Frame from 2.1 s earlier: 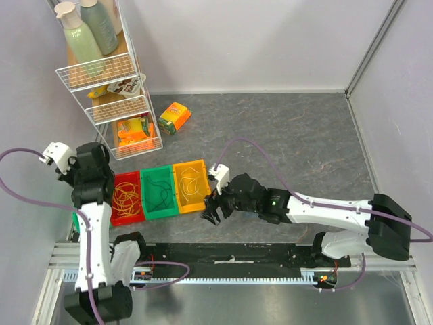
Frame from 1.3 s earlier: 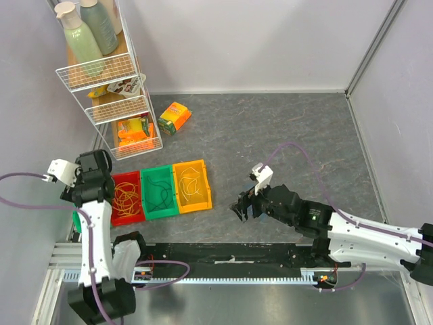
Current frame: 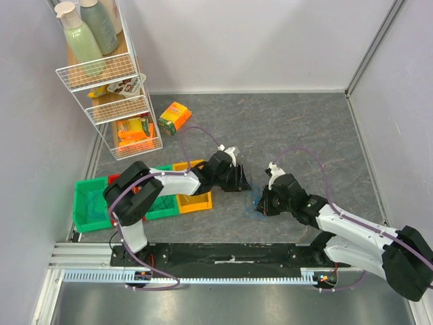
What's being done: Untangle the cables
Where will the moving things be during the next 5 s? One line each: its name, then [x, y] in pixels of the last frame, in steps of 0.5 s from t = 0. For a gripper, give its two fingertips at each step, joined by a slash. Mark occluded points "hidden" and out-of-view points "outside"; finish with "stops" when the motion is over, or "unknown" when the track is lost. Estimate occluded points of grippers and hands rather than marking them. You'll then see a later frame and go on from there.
thin blue cable: [253, 202] [229, 175] [186, 145] [150, 161] [62, 174] hidden hidden hidden hidden hidden hidden
thin blue cable: [256, 207] [261, 200] [270, 193] [272, 192] [269, 190] [265, 190] [261, 189] [257, 188] stops
robot's left gripper: [243, 189]/[250, 188] [223, 147]/[223, 147] [166, 127]/[166, 127] [123, 130]/[123, 130] [70, 147]/[70, 147] [55, 164]/[55, 164] [59, 181]/[59, 181] [37, 157]/[37, 157] [46, 171]/[46, 171] [68, 183]/[68, 183] [81, 200]/[81, 200]
robot's right gripper: [255, 209]/[255, 209] [262, 202]/[262, 202] [271, 199]/[271, 199] [272, 192]/[272, 192] [269, 192]/[269, 192] [263, 189]/[263, 189] [260, 188]/[260, 188] stops

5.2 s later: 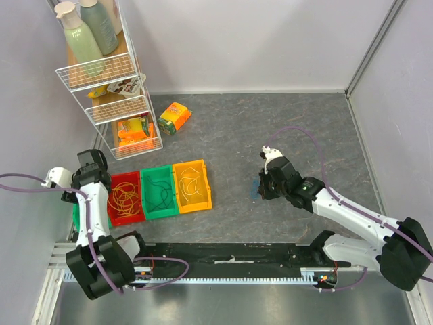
thin blue cable: [257, 188] [257, 188] [247, 190] [241, 192] [239, 195] [235, 198] [243, 182] [248, 171] [250, 169] stops
robot's left gripper: [82, 206]/[84, 196] [115, 168]/[123, 155] [213, 173]/[221, 176] [222, 178]/[228, 183] [230, 190]/[237, 194] [229, 186]/[235, 190] [230, 192]/[237, 197] [232, 188]/[239, 194] [241, 189]/[247, 194] [244, 186]/[247, 188] [244, 191]/[244, 191]
robot's right gripper: [259, 190]/[259, 190] [258, 191]/[258, 191] [246, 193]/[246, 193] [249, 190]/[253, 188] [256, 200]/[266, 198] [247, 198]/[252, 196] [251, 188]/[251, 188] [261, 171]/[261, 171] [262, 166]/[262, 166] [260, 168]/[260, 168] [266, 164]/[266, 164]

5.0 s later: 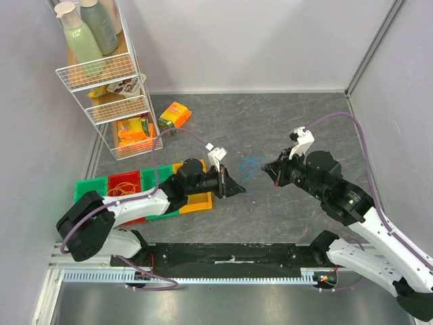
thin blue cable: [250, 169] [278, 163] [285, 168] [250, 193] [234, 194] [227, 192] hidden hidden hidden hidden hidden
robot's left gripper: [245, 190]/[245, 190] [194, 175]/[194, 175] [177, 163]/[177, 163] [220, 176]/[231, 191] [236, 192]/[237, 193] [180, 151]/[180, 151] [80, 150]/[80, 150] [63, 173]/[63, 173] [55, 173]/[55, 173] [49, 170]/[49, 170] [70, 192]/[70, 192]
robot's right gripper: [264, 165]/[264, 165] [303, 156]/[303, 156] [295, 168]/[295, 168] [254, 184]/[254, 184] [243, 188]/[243, 188] [248, 179]/[262, 169] [245, 179]/[259, 169] stops

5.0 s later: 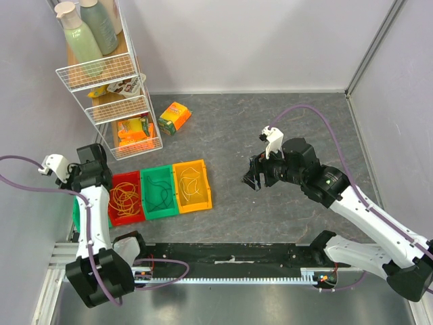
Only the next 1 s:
robot's left gripper: [70, 192]/[70, 192] [71, 198]/[77, 180] [147, 152]/[162, 143]
robot's right gripper: [242, 178]/[256, 169] [241, 179]/[255, 170] [261, 166]/[283, 161]

